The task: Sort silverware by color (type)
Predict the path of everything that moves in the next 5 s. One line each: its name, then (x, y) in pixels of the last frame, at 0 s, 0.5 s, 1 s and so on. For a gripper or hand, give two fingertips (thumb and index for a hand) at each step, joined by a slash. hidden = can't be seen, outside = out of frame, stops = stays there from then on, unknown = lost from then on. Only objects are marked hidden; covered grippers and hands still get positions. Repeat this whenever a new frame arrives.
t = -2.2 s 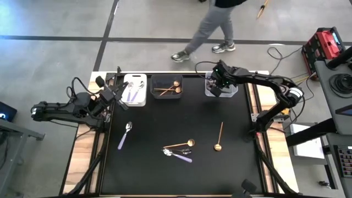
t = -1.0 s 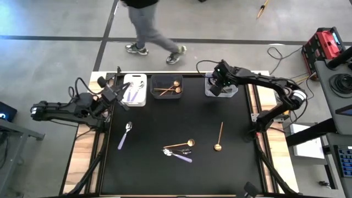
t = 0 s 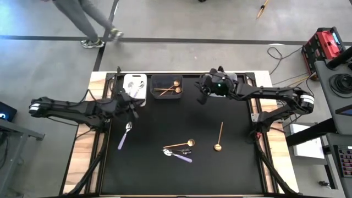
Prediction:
left gripper: (143, 103)/(145, 100) (138, 116)/(140, 110) (132, 128)/(135, 121) (128, 138)/(131, 130) (127, 138)/(130, 130) (125, 138)/(130, 131) (123, 137)/(130, 132) (122, 136)/(130, 134) (122, 135)/(129, 135) (125, 135)/(128, 136) (127, 135)/(129, 137)

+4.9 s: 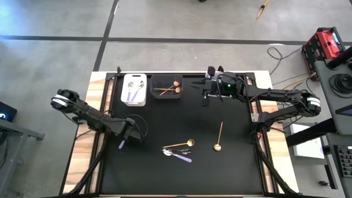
purple-handled spoon: (128, 135) (132, 138) (133, 140) (133, 142) (133, 143) (133, 143) (133, 142) (135, 134) (135, 113) (135, 92) (136, 89)
left gripper: (126, 135)/(129, 136) (130, 138)/(133, 139) (132, 140)/(134, 142) (131, 141)/(134, 143) (131, 142)/(133, 144) (131, 142)/(133, 144) (131, 141)/(134, 143) (133, 134)/(135, 135) (134, 114)/(134, 114) (136, 93)/(134, 92) (137, 90)/(135, 88)

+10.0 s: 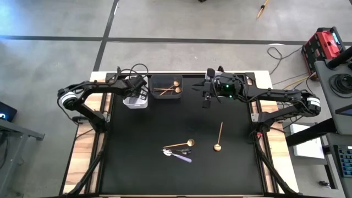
left gripper: (139, 95)/(131, 92) (141, 100)/(136, 95) (144, 107)/(142, 100) (147, 114)/(147, 105) (146, 115)/(146, 110) stops
right gripper: (191, 89)/(191, 85) (191, 89)/(191, 85) (190, 89)/(191, 85) (190, 90)/(190, 86) (183, 110)/(183, 106) (178, 126)/(177, 121) (181, 131)/(179, 126) (184, 133)/(181, 128) (189, 135)/(185, 130) (198, 135)/(195, 130) (207, 135)/(203, 130)

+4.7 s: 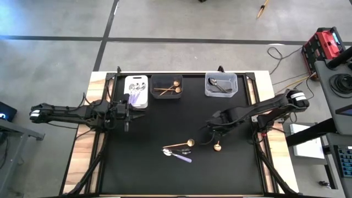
gold spoon: (219, 139) (219, 139) (219, 139) (221, 138) (223, 138) (224, 137) (222, 133) (205, 124) (189, 104) (175, 84) (163, 76)
left gripper: (145, 115)/(145, 111) (145, 115)/(145, 111) (145, 115)/(145, 111) (145, 115)/(145, 111) (145, 115)/(145, 111) (145, 115)/(145, 110) (145, 114)/(145, 110) (144, 109)/(144, 105) (143, 99)/(142, 95) (141, 88)/(138, 85) (134, 77)/(131, 74)
right gripper: (203, 134)/(199, 129) (210, 135)/(206, 130) (217, 136)/(214, 130) (221, 135)/(217, 131) (223, 134)/(220, 132) (224, 133)/(221, 132) (220, 128)/(218, 128) (202, 120)/(201, 118) (184, 100)/(183, 98) (167, 80)/(167, 78) (156, 73)/(157, 71)

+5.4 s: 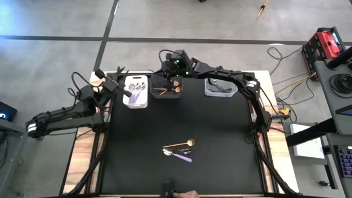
gold spoon: (164, 78) (166, 82) (166, 84) (167, 85) (167, 86) (168, 90) stops
left gripper: (129, 70)/(125, 67) (129, 70)/(125, 67) (129, 70)/(125, 67) (129, 70)/(125, 67) (129, 70)/(125, 67) (129, 70)/(125, 67) (129, 70)/(125, 67) (130, 70)/(126, 68) (142, 77)/(139, 74) (154, 90)/(152, 86) (164, 106)/(163, 101)
right gripper: (157, 75)/(158, 74) (162, 81)/(163, 79) (163, 83)/(164, 81) (163, 85)/(164, 83) (163, 86)/(165, 83) (163, 89)/(165, 82) (163, 87)/(165, 81) (162, 82)/(164, 75) (165, 84)/(165, 79) (171, 91)/(170, 86) (179, 99)/(178, 95)
human hand: (177, 197)/(173, 194) (181, 194)/(175, 189) (181, 194)/(175, 188) (180, 193)/(174, 188) (180, 192)/(174, 187) (179, 192)/(173, 186) (179, 193)/(173, 187) outside outside outside outside

